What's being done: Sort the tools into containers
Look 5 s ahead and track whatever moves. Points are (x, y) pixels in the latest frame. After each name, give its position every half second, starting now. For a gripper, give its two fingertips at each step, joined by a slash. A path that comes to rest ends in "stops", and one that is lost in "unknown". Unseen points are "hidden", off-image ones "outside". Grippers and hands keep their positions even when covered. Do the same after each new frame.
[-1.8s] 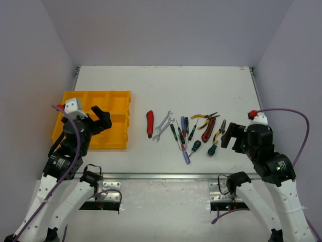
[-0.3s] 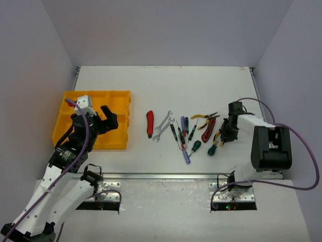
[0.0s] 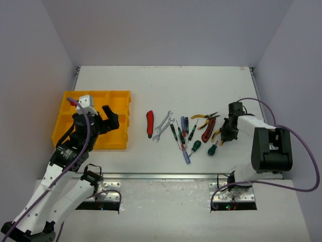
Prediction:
yellow-black combination pliers: (220, 132) (197, 123) (177, 126) (170, 129) (148, 116) (125, 102) (117, 99) (118, 101) stops
robot's left gripper: (97, 120)/(116, 116) (117, 115)/(134, 114) (162, 115)/(170, 118) (169, 113)/(174, 115) (169, 112)/(169, 112) (113, 86)/(114, 86) (108, 86)/(109, 86) (103, 87)/(117, 81) (88, 102)/(107, 95) (98, 119)/(117, 115) (99, 118)/(117, 115)
robot's right gripper: (224, 140)/(224, 140) (223, 124)/(223, 124) (181, 132)/(181, 132) (174, 134)/(174, 134) (170, 136)/(179, 129) (186, 129)/(203, 124) (187, 135)/(203, 130) (184, 131)/(201, 129) (196, 114)/(210, 122) (200, 118)/(207, 125) (200, 126)/(204, 131)

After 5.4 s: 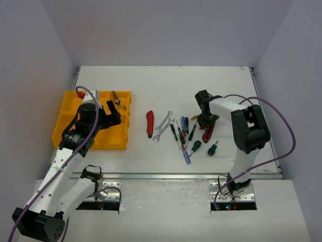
yellow needle-nose pliers: (204, 119) (202, 104) (168, 107) (159, 116) (155, 116) (135, 104) (116, 97) (118, 102) stops
robot's left gripper: (100, 118)/(118, 115) (104, 118)/(122, 115) (149, 108)/(160, 108) (157, 103)/(160, 103) (156, 103)/(157, 103) (120, 85)/(121, 84) (111, 87)/(111, 87) (108, 96)/(120, 90) (87, 75)/(104, 64) (95, 121)/(112, 116) (97, 119)/(114, 115)
robot's right gripper: (203, 127)/(203, 128) (203, 112)/(203, 112) (174, 116)/(174, 116) (167, 122)/(168, 122) (162, 124)/(171, 119) (173, 117)/(188, 113) (182, 127)/(197, 122) (180, 128)/(196, 123) (181, 129)/(198, 126) (191, 130)/(201, 130) (198, 146)/(205, 148)

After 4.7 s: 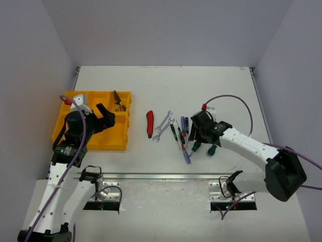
stubby green screwdriver: (195, 147) (193, 145) (192, 143) (191, 143) (195, 143) (184, 136) (175, 134) (170, 129) (139, 111) (91, 95) (100, 105)
robot's left gripper: (95, 120)/(113, 115) (98, 119)/(116, 115) (99, 119)/(116, 115) (99, 119)/(116, 115) (100, 119)/(117, 116) (131, 125)/(143, 124) (166, 125)/(173, 126) (173, 126)/(175, 126) (140, 99)/(144, 97) (81, 90)/(84, 87) (82, 94)/(96, 83)
robot's right gripper: (193, 137)/(204, 139) (197, 147)/(203, 150) (193, 142)/(203, 148) (189, 141)/(197, 146) (193, 144)/(195, 145) (185, 137)/(188, 137) (171, 139)/(173, 138) (170, 138)/(172, 137) (175, 131)/(188, 129) (188, 138)/(204, 135) (200, 136)/(218, 138)

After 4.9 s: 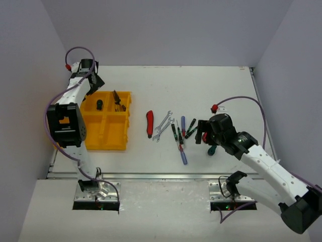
stubby green screwdriver: (213, 149) (213, 149) (198, 147) (176, 144) (165, 137) (151, 121) (97, 91) (93, 100) (99, 102) stops
red-and-black utility knife: (209, 130) (209, 130) (209, 130) (209, 130) (209, 130) (209, 130) hidden hidden (209, 130) (209, 130) (186, 127)
robot's left gripper: (84, 98)/(97, 89) (83, 94)/(100, 85) (102, 119)/(118, 113) (159, 133)/(167, 135) (174, 134)/(174, 134) (156, 113)/(156, 113) (74, 74)/(74, 74) (92, 93)/(92, 93) (85, 85)/(101, 76) (99, 110)/(117, 104) (130, 120)/(143, 119)
robot's right gripper: (197, 137)/(214, 137) (204, 144)/(218, 148) (205, 149)/(210, 150) (169, 147)/(171, 144) (166, 148)/(167, 145) (167, 141)/(178, 133) (179, 142)/(192, 135) (181, 143)/(196, 136) (198, 131)/(215, 135) (203, 133)/(214, 136) (196, 134)/(202, 134)

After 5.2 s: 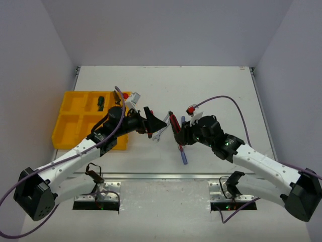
red-and-black utility knife: (176, 126) (170, 134) (101, 87) (82, 91) (71, 100) (76, 102) stops
red utility knife: (150, 124) (150, 124) (150, 124) (150, 124) (150, 124) (150, 124) (150, 124) (150, 124) (145, 124) (148, 127) (141, 125)
robot's left gripper: (154, 122)/(165, 123) (174, 123)/(176, 123) (86, 83)/(88, 82) (60, 71)/(61, 70) (63, 92)/(65, 91) (59, 95)/(75, 87) (65, 104)/(80, 92) (82, 120)/(98, 112) (84, 119)/(100, 112) (106, 118)/(118, 113) (137, 116)/(142, 115)
robot's right gripper: (176, 135)/(181, 133) (168, 139)/(174, 134) (178, 136)/(194, 130) (180, 150)/(194, 142) (180, 153)/(193, 145) (178, 153)/(192, 146) (153, 134)/(169, 131) (143, 127)/(154, 124) (144, 125)/(148, 125) (148, 124)/(152, 123) (139, 129)/(143, 127)

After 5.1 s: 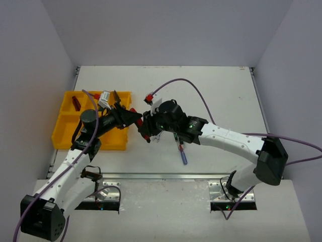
red utility knife: (140, 125) (123, 102) (73, 95) (73, 100) stops
blue screwdriver with red collar: (183, 153) (183, 153) (183, 153) (183, 153) (183, 153) (183, 153) (182, 153) (175, 151) (156, 146) (147, 140) (115, 122)
thin black-green screwdriver: (175, 134) (175, 134) (175, 134) (175, 134) (175, 134) hidden hidden (166, 134) (169, 135) stops
robot's left gripper: (139, 116)/(141, 115) (114, 93)/(116, 91) (63, 86)/(65, 85) (58, 88)/(70, 85) (53, 84)/(68, 71) (90, 120)/(105, 113) (92, 119)/(107, 113) (111, 120)/(122, 118) (148, 133)/(151, 135) (148, 125)/(148, 125) (108, 109)/(108, 109)
robot's right gripper: (139, 129)/(143, 127) (153, 125)/(169, 118) (179, 144)/(194, 136) (177, 148)/(191, 140) (176, 144)/(193, 139) (178, 150)/(187, 147) (179, 155)/(181, 154) (177, 151)/(178, 150) (151, 154)/(152, 152) (148, 154)/(157, 145) (172, 141)/(187, 134)

